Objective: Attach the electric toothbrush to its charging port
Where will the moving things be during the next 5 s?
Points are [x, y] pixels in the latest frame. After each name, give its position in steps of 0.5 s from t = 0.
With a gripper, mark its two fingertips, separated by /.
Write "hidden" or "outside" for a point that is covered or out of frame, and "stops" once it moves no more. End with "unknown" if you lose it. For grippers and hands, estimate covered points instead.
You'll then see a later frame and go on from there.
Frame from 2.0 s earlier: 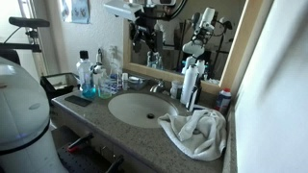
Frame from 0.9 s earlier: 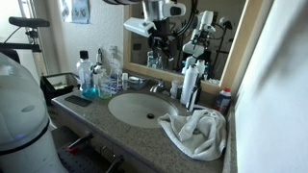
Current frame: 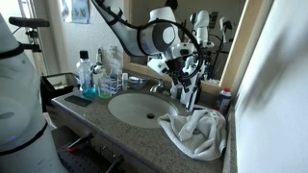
black and white electric toothbrush: [193, 98] [193, 98] [193, 98] [193, 98] [193, 99] [194, 99] [191, 96] [181, 87] [166, 78] [152, 68] [140, 63]
gripper: [187, 91]/[177, 85] [193, 93]/[183, 87] [197, 95]/[186, 90] [199, 95]/[192, 91] [198, 94]/[194, 93] [198, 93]/[195, 92] [198, 93]/[195, 91] [185, 80]/[182, 79] [166, 68]/[163, 68] [153, 62]/[149, 62] [142, 56]/[139, 56]

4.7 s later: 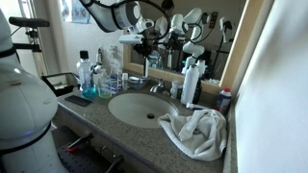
black and white electric toothbrush: [147, 65] [137, 62] [129, 59] [123, 57] [119, 60] [119, 63] [119, 65] [120, 66] stops
gripper: [149, 59]/[146, 59] [139, 55]/[136, 55] [131, 55]/[128, 55] [125, 54]/[121, 54] [121, 55]/[118, 56] [121, 57]/[117, 57] [121, 59]/[118, 60] [122, 60]/[119, 60] [122, 61]/[119, 61] [120, 63]/[117, 63] [124, 61]/[121, 61]

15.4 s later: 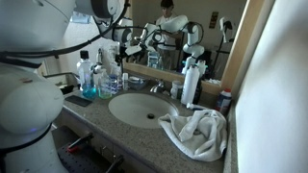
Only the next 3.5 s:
gripper: [127, 62]/[119, 66] [128, 62]/[121, 66] [129, 62]/[121, 65] [133, 62]/[125, 65] [149, 63]/[138, 65] [166, 59]/[153, 60] [172, 59]/[157, 59] [171, 60]/[157, 59]

